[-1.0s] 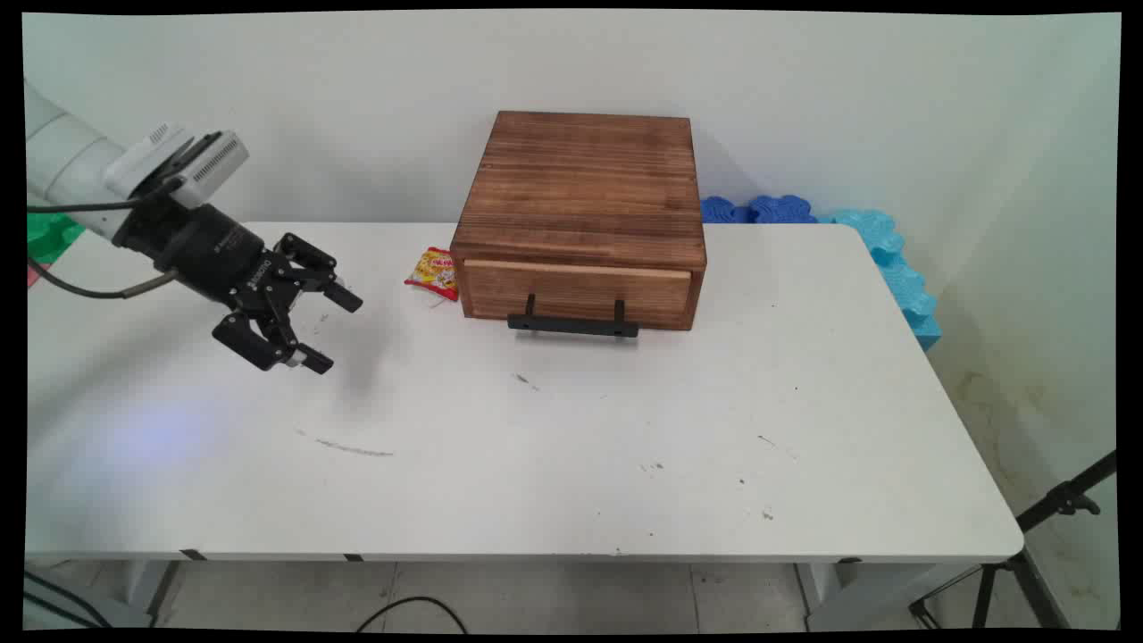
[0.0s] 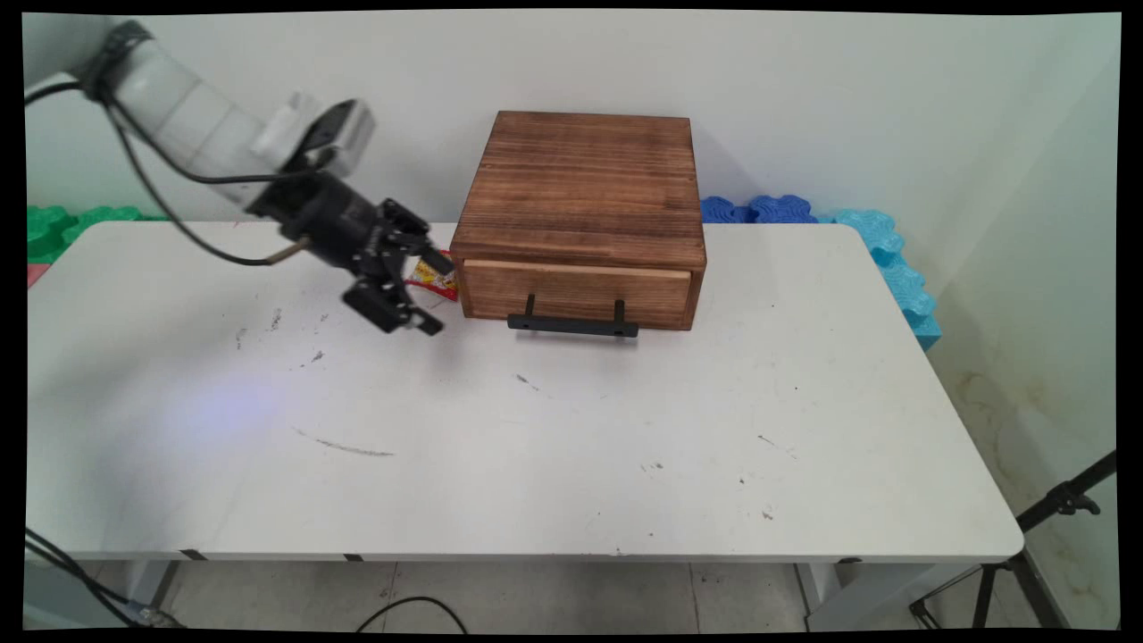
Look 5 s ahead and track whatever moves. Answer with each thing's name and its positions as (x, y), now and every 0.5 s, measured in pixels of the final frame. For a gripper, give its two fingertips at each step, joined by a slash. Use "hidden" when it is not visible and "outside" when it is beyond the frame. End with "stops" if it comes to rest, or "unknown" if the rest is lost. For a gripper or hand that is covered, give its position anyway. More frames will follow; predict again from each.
wooden drawer with black handle: (584, 229) (584, 229) (584, 229) (584, 229) (584, 230) (584, 239) (582, 260) (580, 284) (579, 313) (577, 341) (573, 373)
blue box: hidden hidden hidden hidden hidden hidden hidden (585, 263) (582, 286) (580, 309) (577, 336)
orange snack packet: hidden hidden hidden hidden hidden hidden (621, 286) (620, 311) (620, 339) (620, 366) (618, 397)
black robot gripper: (450, 270)/(439, 330) (522, 273)/(517, 333) (563, 293)/(563, 352) (577, 312)/(577, 372) (582, 323)/(584, 384) (584, 338)/(587, 400) (577, 366)/(583, 433) (566, 397)/(572, 467) (559, 432)/(557, 509) (553, 465)/(545, 548) (545, 504)/(530, 597)

